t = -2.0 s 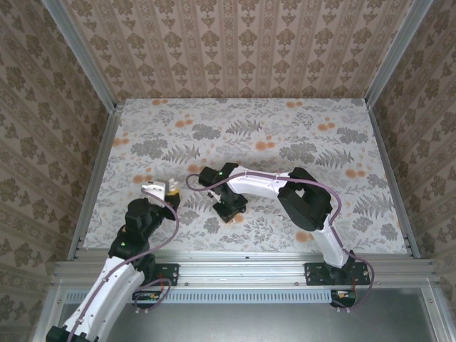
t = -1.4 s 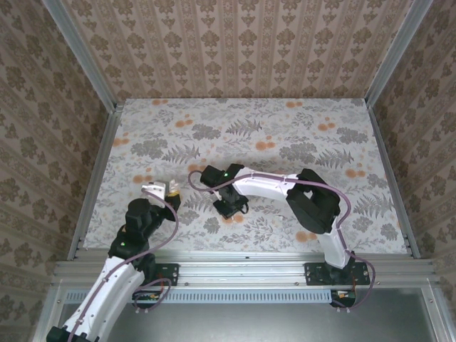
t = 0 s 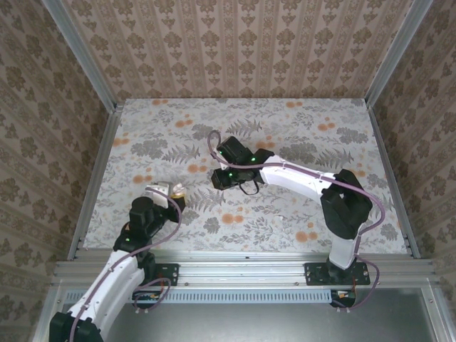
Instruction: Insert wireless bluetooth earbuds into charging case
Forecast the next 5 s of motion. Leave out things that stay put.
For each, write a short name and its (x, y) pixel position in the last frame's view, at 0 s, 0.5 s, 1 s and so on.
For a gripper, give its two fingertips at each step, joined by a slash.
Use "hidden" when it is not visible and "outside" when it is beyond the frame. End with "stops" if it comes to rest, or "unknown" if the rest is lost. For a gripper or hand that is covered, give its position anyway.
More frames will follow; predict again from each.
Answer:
white round charging case: (178, 189) (182, 189) (187, 187) stops
small white earbud: hidden hidden (195, 182) (191, 183) (189, 185) (187, 186) stops
robot's left gripper: (180, 194)/(184, 195) (184, 195)/(187, 196) (188, 192)/(191, 194) stops
robot's right gripper: (215, 182)/(218, 181) (206, 175)/(209, 174) (196, 175)/(198, 174) (191, 179)/(192, 178) (188, 183)/(189, 181) (189, 188)/(190, 186) (189, 186)/(190, 183) (187, 181)/(188, 179) (187, 181)/(188, 179) (188, 184)/(189, 182) (187, 186)/(188, 183)

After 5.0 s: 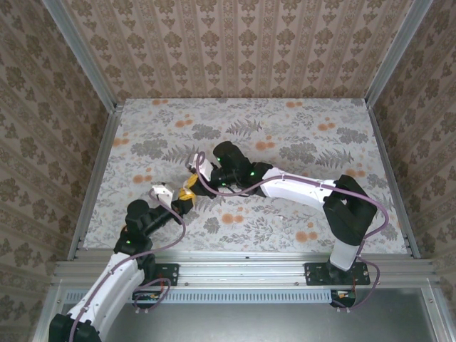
small white earbud: (281, 217) (281, 217) (281, 217) (281, 217) (281, 218) (279, 218) (275, 213) stops
robot's right gripper: (187, 186)/(188, 183) (186, 191)/(189, 182) (210, 177)/(214, 171) (265, 201)/(276, 199) (278, 222)/(290, 224) (272, 219)/(281, 222) (268, 208)/(276, 211) (268, 203)/(277, 203) (271, 204)/(280, 202) (271, 208)/(280, 207) (271, 211)/(279, 209)

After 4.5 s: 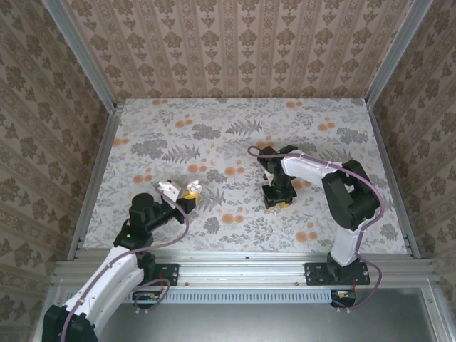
small white earbud: (276, 210) (276, 210) (276, 211) (276, 211) hidden hidden hidden hidden (195, 182) (193, 183) (191, 186)
robot's right gripper: (271, 208)/(280, 207) (271, 211)/(279, 209) (273, 211)/(279, 210) (272, 208)/(277, 207) (262, 196)/(267, 196) (244, 185)/(248, 185) (225, 182)/(229, 182) (208, 177)/(211, 177) (196, 175)/(200, 174) (192, 179)/(196, 177) (189, 183)/(193, 181)

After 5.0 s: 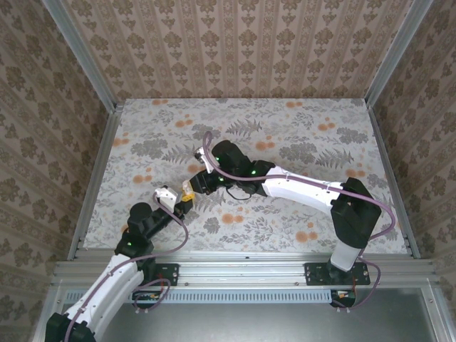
robot's right gripper: (189, 183)/(193, 181) (191, 183)/(195, 181) (191, 182)/(194, 180) (189, 183)/(193, 181) (188, 184)/(194, 180) (189, 181)/(195, 178) (199, 173)/(204, 171) (207, 174)/(211, 173) (198, 176)/(203, 174) (193, 180)/(199, 178) (194, 182)/(200, 180)

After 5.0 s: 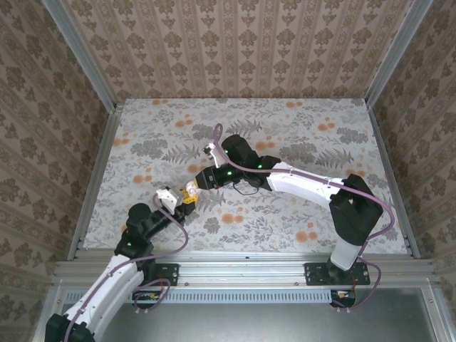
white round charging case: (192, 188) (192, 188) (193, 187) (199, 183) (206, 183) (212, 187) (213, 187) (213, 189) (213, 190) (212, 191) (221, 187)
small white earbud: (189, 188) (190, 188) (191, 187) (197, 182) (204, 182) (210, 185) (211, 186) hidden hidden hidden hidden
small white earbud: (194, 190) (195, 190) (195, 189) (201, 185) (208, 185) (213, 189) (214, 190) hidden hidden hidden hidden
robot's left gripper: (194, 192)/(197, 194) (194, 192)/(197, 195) (194, 192)/(197, 194) (199, 186)/(201, 189) (207, 184)/(209, 187) (213, 191)/(214, 194) (214, 191)/(215, 195) (213, 190)/(214, 194) (213, 190)/(214, 194) (212, 190)/(214, 195) (205, 180)/(213, 195)
robot's right gripper: (194, 182)/(200, 180) (195, 182)/(200, 180) (197, 182)/(202, 179) (216, 172)/(222, 166) (232, 177)/(242, 158) (226, 194)/(227, 172) (218, 202)/(215, 182) (224, 197)/(221, 181) (219, 193)/(216, 180) (217, 192)/(216, 188) (225, 188)/(225, 185)

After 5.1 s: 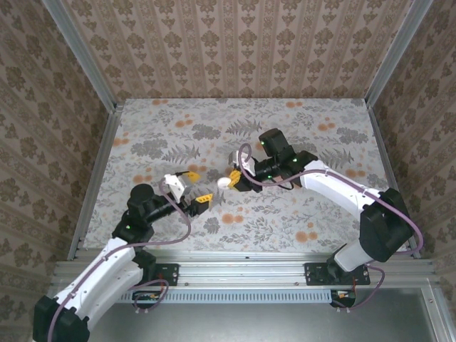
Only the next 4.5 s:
white round charging case: (224, 183) (241, 185) (258, 187) (260, 182) stops
robot's left gripper: (201, 177)/(212, 193) (173, 170)/(193, 179) (169, 176)/(190, 182) (171, 177)/(191, 183) (169, 176)/(190, 181) (128, 175)/(155, 171) (125, 180)/(150, 173) (133, 163)/(157, 160) stops
robot's right gripper: (229, 184)/(229, 181) (244, 184)/(246, 182) (260, 187)/(262, 186) (259, 180)/(264, 180) (260, 177)/(269, 176) (278, 158)/(300, 155) (304, 167)/(329, 166) (300, 166)/(324, 164) (303, 159)/(327, 157) (303, 159)/(327, 157)

